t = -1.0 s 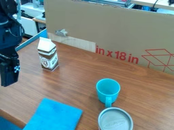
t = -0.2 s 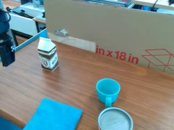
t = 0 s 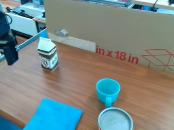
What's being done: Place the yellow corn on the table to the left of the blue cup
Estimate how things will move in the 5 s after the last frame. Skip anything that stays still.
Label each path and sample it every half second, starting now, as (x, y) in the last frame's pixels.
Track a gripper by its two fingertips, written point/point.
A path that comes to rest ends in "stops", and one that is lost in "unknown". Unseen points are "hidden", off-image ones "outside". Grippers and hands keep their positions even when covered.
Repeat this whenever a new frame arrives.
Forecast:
yellow corn: hidden hidden hidden hidden hidden hidden hidden hidden (40, 69) (61, 72) (68, 84)
black robot gripper: (0, 58)/(12, 64) (0, 56)/(11, 61) outside outside (0, 69)/(0, 76) (0, 74)/(0, 79) (0, 66)/(0, 71) (12, 62)/(19, 67) (35, 65)/(49, 70) (58, 70)/(69, 74) (62, 82)/(75, 87)

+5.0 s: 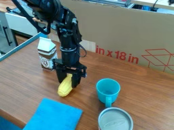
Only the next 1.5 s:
black robot gripper: (62, 82)/(75, 87) (60, 80)/(73, 85) (50, 70)/(67, 77) (24, 75)/(40, 86)

